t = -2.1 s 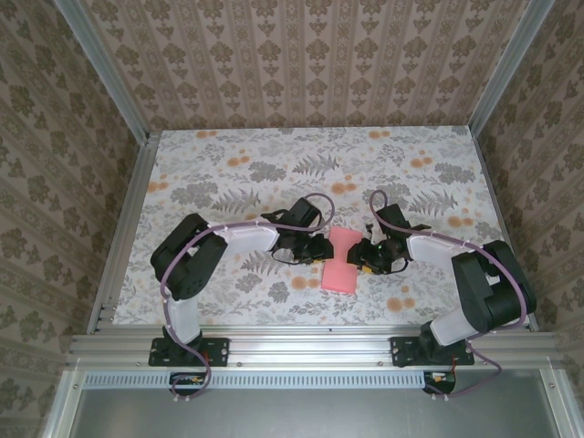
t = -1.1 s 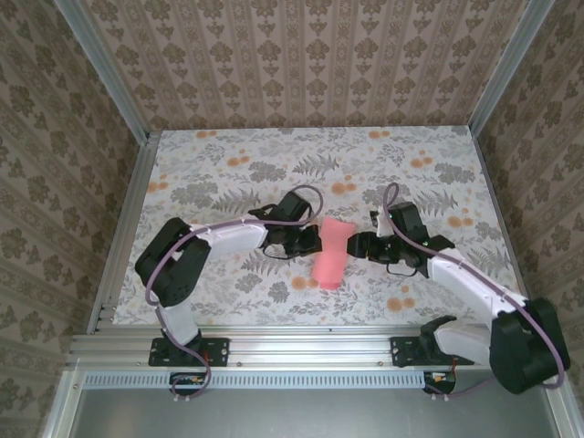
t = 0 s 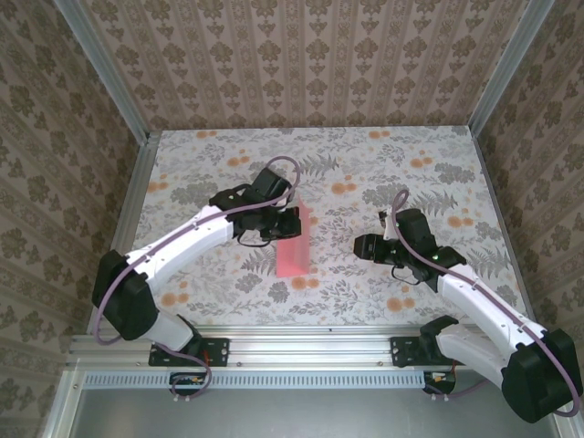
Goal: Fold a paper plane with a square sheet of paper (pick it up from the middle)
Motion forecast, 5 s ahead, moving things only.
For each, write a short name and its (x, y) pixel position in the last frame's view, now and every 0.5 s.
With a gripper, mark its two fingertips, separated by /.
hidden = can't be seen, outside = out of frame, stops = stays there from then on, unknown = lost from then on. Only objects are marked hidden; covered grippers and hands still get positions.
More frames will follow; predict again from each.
pink sheet of paper: (293, 239) (304, 248) (313, 255) (311, 255) (311, 254) (310, 253) (307, 253) (305, 253) (299, 259) stops
robot's left gripper: (298, 232)/(298, 232) (312, 249)/(312, 249) (311, 251)/(311, 251) (310, 250)/(310, 250) (310, 250)/(311, 249) (298, 247)/(311, 245) (276, 257)/(282, 255) (278, 258)/(282, 257) (276, 264)/(277, 264) (285, 275)/(285, 275) (285, 279)/(285, 279)
robot's right gripper: (354, 245)/(367, 247) (341, 252)/(353, 251) (312, 283)/(324, 273) (300, 283)/(312, 270) (307, 275)/(310, 272) (311, 271)/(312, 270) (309, 264)/(309, 264) (303, 261)/(303, 260) (297, 266)/(297, 266) stops

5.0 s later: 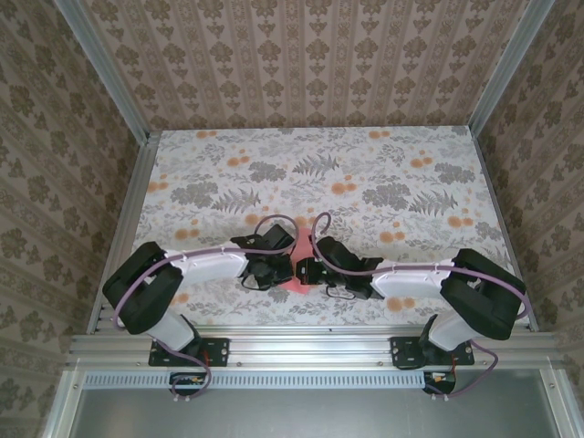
robot's right gripper: (297, 269)/(297, 269) (303, 266)/(304, 266) (304, 263)/(305, 263) (306, 265)/(307, 265) (307, 264)/(309, 264) (311, 268)/(313, 268) stops

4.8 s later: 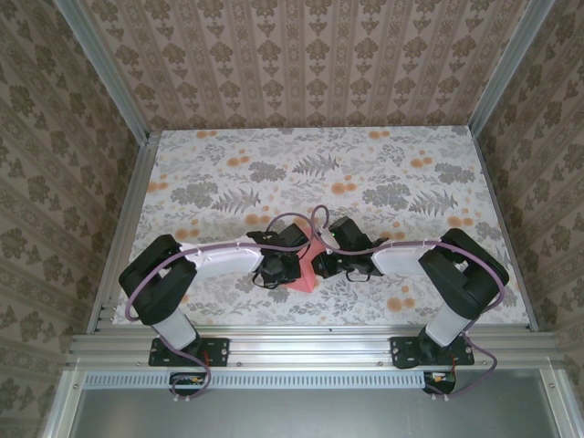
robot's left gripper: (288, 279)/(288, 279) (287, 278)/(288, 278) (287, 279)/(288, 278) (283, 279)/(287, 278) (288, 258)/(292, 256) (300, 257)/(303, 256) (298, 264)/(301, 263) stops
robot's right gripper: (313, 266)/(314, 266) (312, 265)/(314, 265) (312, 266)/(314, 266) (313, 266)/(314, 266) (313, 266)/(314, 266) (313, 266)/(314, 266) (312, 266)/(314, 266) (311, 266)/(313, 265) (310, 258)/(315, 257) (304, 278)/(307, 278) (305, 283)/(308, 283)

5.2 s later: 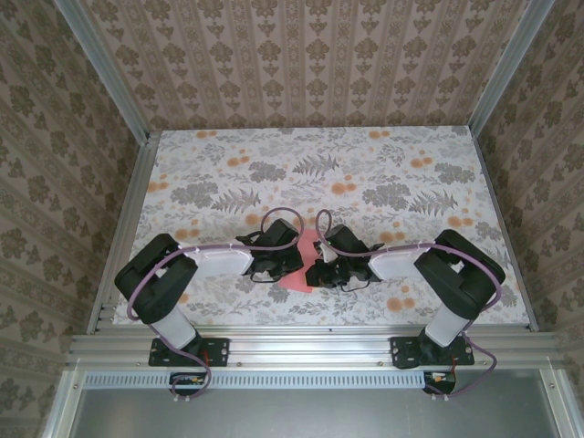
robot's left gripper: (296, 266)/(298, 265) (296, 266)/(298, 265) (296, 266)/(298, 265) (296, 266)/(298, 265) (295, 266)/(297, 265) (294, 266)/(298, 264) (295, 262)/(297, 261) (296, 268)/(298, 267) (292, 263)/(294, 262) (284, 257)/(286, 255) (276, 250)/(278, 249)

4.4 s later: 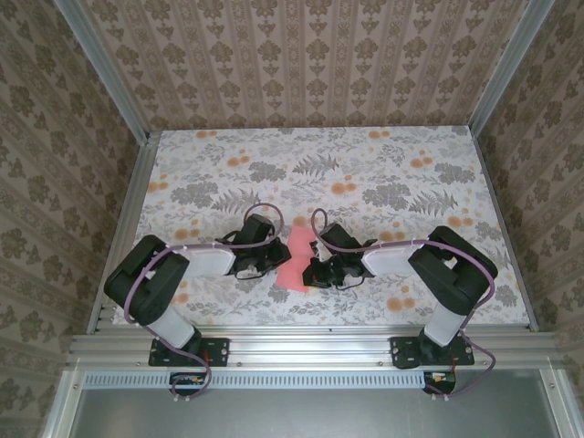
robot's right gripper: (304, 285)/(305, 285) (304, 285)/(305, 285) (304, 285)/(305, 285) (303, 284)/(305, 285) (297, 277)/(299, 278) (295, 276)/(297, 277) (299, 280)/(301, 281) (304, 284)/(306, 285) (306, 286)/(309, 287) (309, 289)/(312, 290) (315, 291)/(320, 292)

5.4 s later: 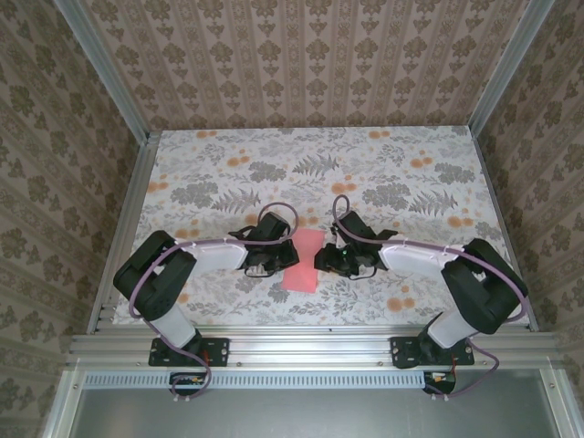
pink sheet of paper: (304, 260) (304, 260) (304, 260) (304, 260) (325, 250) (365, 232) (336, 255) (328, 260) stops
robot's left gripper: (293, 261)/(295, 260) (293, 262)/(295, 261) (294, 262)/(296, 261) (293, 262)/(296, 261) (286, 248)/(292, 245) (246, 245)/(259, 238) (228, 249)/(243, 240) (235, 254)/(251, 245) (280, 255)/(298, 251) (299, 260)/(315, 256) (306, 257)/(322, 253)
robot's right gripper: (316, 267)/(326, 270) (312, 263)/(321, 266) (307, 260)/(315, 263) (307, 265)/(311, 267) (317, 254)/(318, 254) (371, 226)/(371, 226) (322, 263)/(328, 259) (316, 259)/(331, 258) (334, 243)/(346, 247) (336, 253)/(347, 256) (338, 267)/(347, 270)

